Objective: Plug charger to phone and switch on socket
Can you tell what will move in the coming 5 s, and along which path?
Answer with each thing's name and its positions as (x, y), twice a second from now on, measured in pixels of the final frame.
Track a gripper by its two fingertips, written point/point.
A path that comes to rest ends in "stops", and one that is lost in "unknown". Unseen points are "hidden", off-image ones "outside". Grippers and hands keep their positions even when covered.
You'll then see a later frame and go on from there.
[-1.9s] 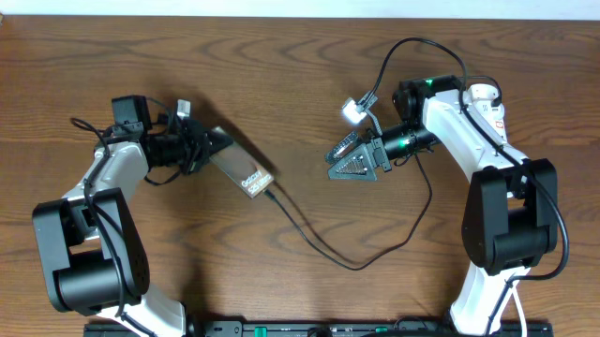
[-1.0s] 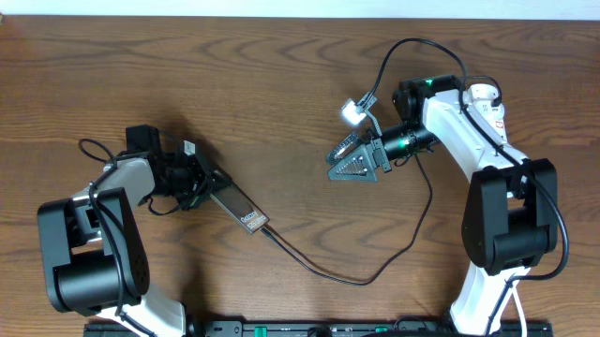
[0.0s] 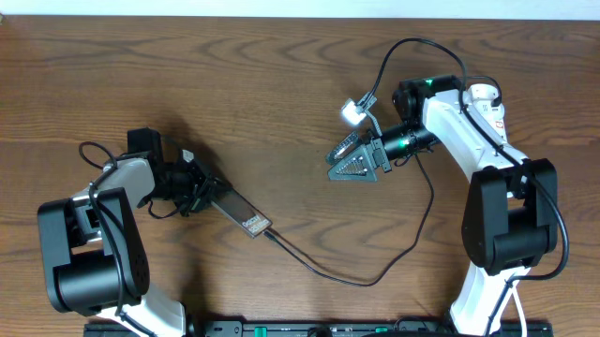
Galaxy smartphone: (239, 206) (249, 199) stops
robot's left gripper: (224, 198)/(228, 192) (223, 202)/(233, 187) (220, 203)/(232, 185) (193, 161)/(217, 140) (187, 155)/(216, 135) stops
robot's right gripper: (330, 175)/(328, 162) (330, 175)/(328, 162) (331, 177)/(331, 164) (359, 160)/(375, 155) (441, 118)/(486, 127) (533, 101)/(584, 125) (519, 96)/(568, 103) (489, 112)/(526, 124) (479, 113)/(514, 124) (477, 111)/(513, 121) (467, 116)/(500, 125)

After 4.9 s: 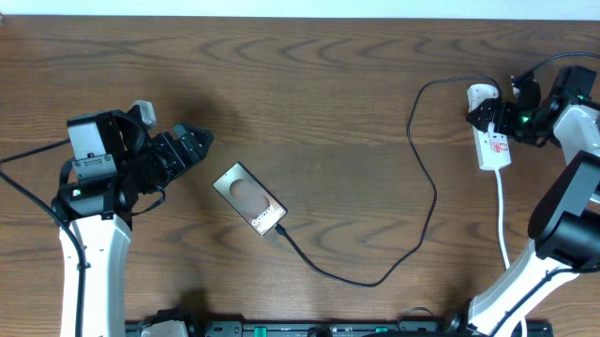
robot's right gripper: (469, 117)/(503, 127) (463, 113)/(498, 121) (462, 114)/(498, 122) (461, 113)/(497, 121) (462, 112)/(496, 121) (463, 111)/(497, 121) (464, 112)/(497, 123) (463, 113)/(496, 125) (458, 120)/(489, 133) (513, 64)/(563, 80) (515, 66)/(566, 83)

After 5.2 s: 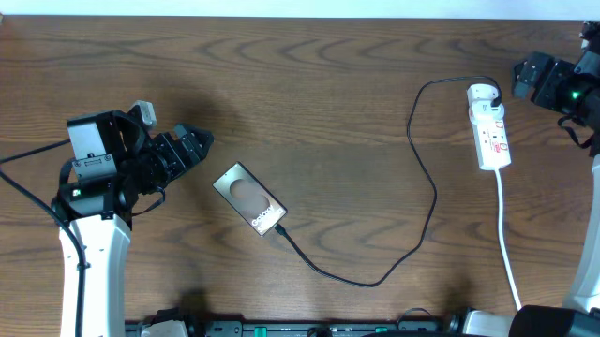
robot's left gripper: (182, 155)/(213, 135) (177, 165)/(210, 145) (171, 168)/(217, 161) (162, 186)/(209, 185) (163, 195)/(210, 195) stops
robot's right gripper: (516, 66)/(566, 84) (516, 66)/(566, 84) (515, 67)/(566, 84) (515, 67)/(565, 84) (515, 67)/(565, 85) (515, 67)/(565, 85) (516, 68)/(567, 85) (525, 74)/(579, 92) (457, 105)/(517, 104) (433, 183)/(484, 183) (435, 191)/(486, 191)

